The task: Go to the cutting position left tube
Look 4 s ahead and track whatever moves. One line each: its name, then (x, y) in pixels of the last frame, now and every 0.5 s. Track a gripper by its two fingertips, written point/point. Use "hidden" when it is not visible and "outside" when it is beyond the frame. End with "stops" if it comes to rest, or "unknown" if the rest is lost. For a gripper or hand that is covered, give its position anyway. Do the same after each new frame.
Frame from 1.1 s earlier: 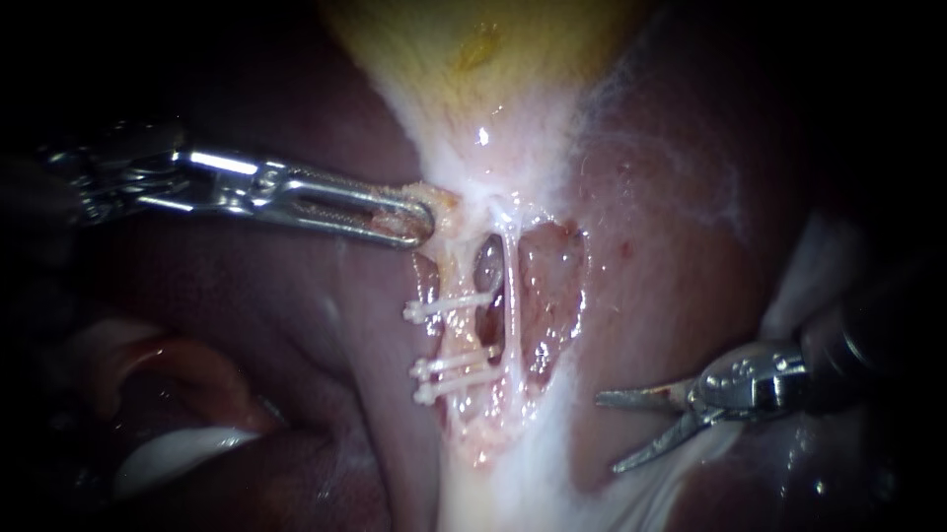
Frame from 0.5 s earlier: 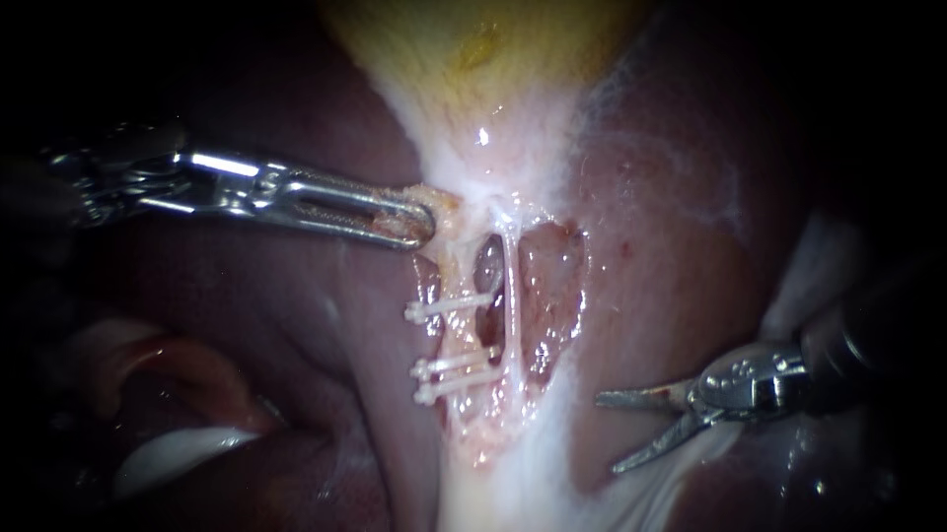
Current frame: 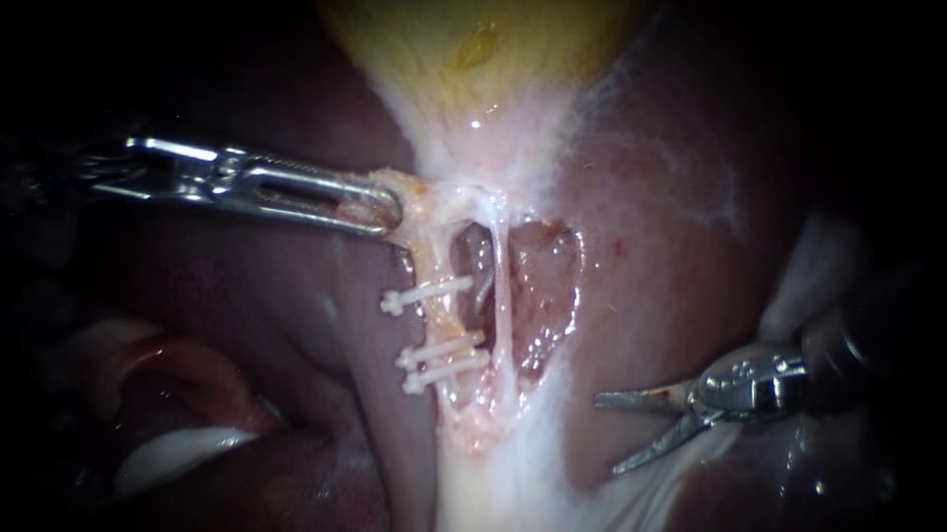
right gripper: (595, 399)/(613, 470) (581, 376)/(596, 451) (567, 353)/(579, 432) (515, 305)/(521, 380) (479, 297)/(480, 367) (453, 298)/(443, 362) (442, 304)/(425, 367) (426, 312)/(400, 370) (416, 313)/(386, 368)

